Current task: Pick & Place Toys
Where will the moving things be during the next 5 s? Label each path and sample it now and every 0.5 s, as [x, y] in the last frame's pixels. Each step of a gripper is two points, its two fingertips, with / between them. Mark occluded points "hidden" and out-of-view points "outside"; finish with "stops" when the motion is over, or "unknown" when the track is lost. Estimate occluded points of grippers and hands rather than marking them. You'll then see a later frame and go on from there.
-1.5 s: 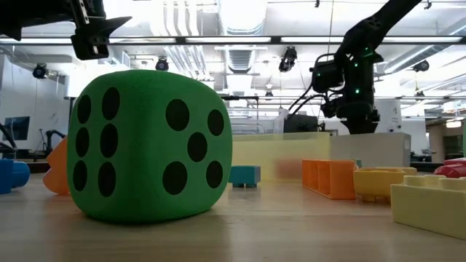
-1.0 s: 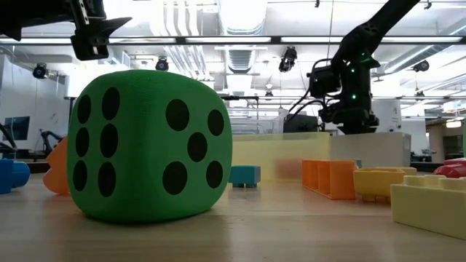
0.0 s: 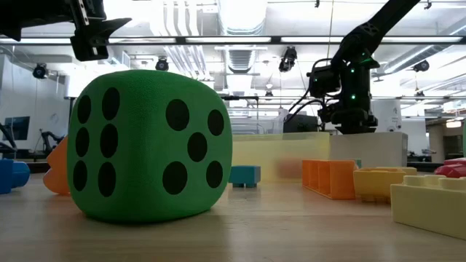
robot's left gripper: [131, 16]/outside [131, 17]/outside [125, 38]/outside [115, 86]/[130, 46] [131, 101]/[153, 73] [145, 92]/[161, 56] [145, 92]/[169, 54] [146, 115]/[176, 83] [147, 105]/[172, 86] [148, 120]/[160, 110] [144, 127]/[158, 120]
robot's right gripper: [354, 159]/[361, 157] [358, 154]/[365, 153] [362, 123]/[368, 124] [356, 89]/[357, 90] [338, 66]/[338, 66] [338, 63]/[338, 63] [333, 55]/[333, 55] stops

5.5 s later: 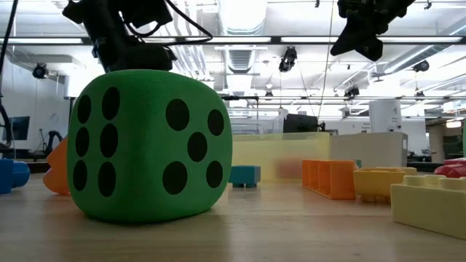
robot's left gripper: [144, 132]/[161, 122] [142, 132]/[162, 122] [142, 132]/[161, 123] [149, 124]/[167, 112] [142, 127]/[163, 106] [127, 128]/[155, 109] [133, 116]/[163, 95] [123, 120]/[158, 104] [125, 126]/[161, 113] [126, 130]/[162, 116] [128, 149]/[163, 145]

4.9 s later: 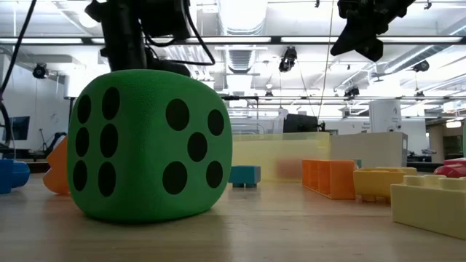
red foam die: hidden hidden hidden hidden hidden [178, 57] [197, 65] [215, 88] [218, 106] [220, 117] hidden
robot's left gripper: [128, 146]/[163, 141] [129, 151]/[165, 147] [135, 149]/[168, 145] [133, 145]/[162, 138] [126, 108]/[154, 92] [160, 67]/[182, 49] [186, 67]/[206, 55] [205, 90]/[223, 81] [206, 105]/[223, 98] [210, 114]/[222, 109] [205, 122]/[216, 118]

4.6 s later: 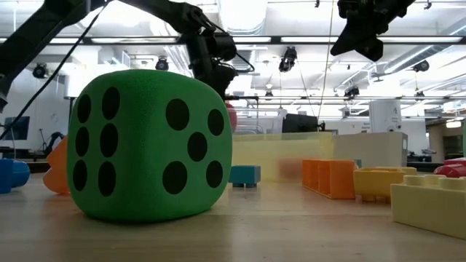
clear plastic bin: [240, 143] [233, 143] [227, 143] stops
translucent yellow bin: [272, 158] [276, 158] [280, 157] [281, 157] [282, 157] stops
robot's left gripper: [209, 117]/[221, 113] [203, 122]/[213, 118] [196, 122]/[205, 117] [202, 125]/[213, 121] [193, 132]/[214, 130] [192, 139]/[213, 136] [192, 140]/[212, 137] [191, 139]/[215, 136] [191, 138]/[214, 135] stops

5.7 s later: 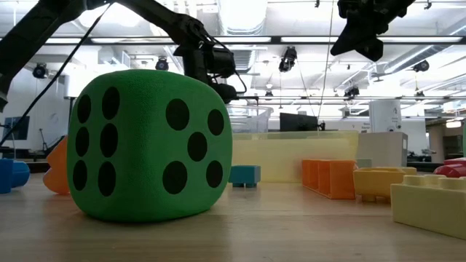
robot's left gripper: [193, 136]/[218, 130] [193, 133]/[218, 128] [193, 132]/[218, 126] [190, 131]/[216, 126] [188, 133]/[215, 128] [189, 132]/[216, 125] [189, 132]/[216, 126] [186, 131]/[213, 125] [191, 131]/[212, 125] [188, 131]/[208, 127] [178, 129]/[206, 125]

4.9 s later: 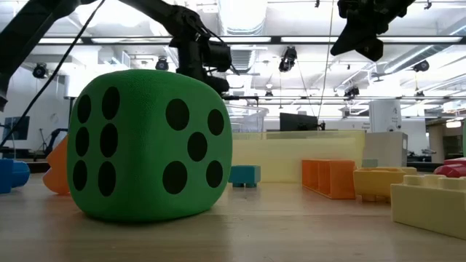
red foam die: hidden hidden hidden hidden hidden hidden hidden hidden hidden [218, 130] [226, 125]
robot's left gripper: [186, 129]/[209, 124] [185, 128]/[212, 124] [187, 125]/[217, 119] [184, 127]/[216, 123] [187, 124]/[220, 119] [180, 123]/[214, 119] [184, 122]/[217, 117] [186, 119]/[219, 114] [192, 125]/[220, 120] [209, 123]/[225, 120] [215, 119]/[226, 113]

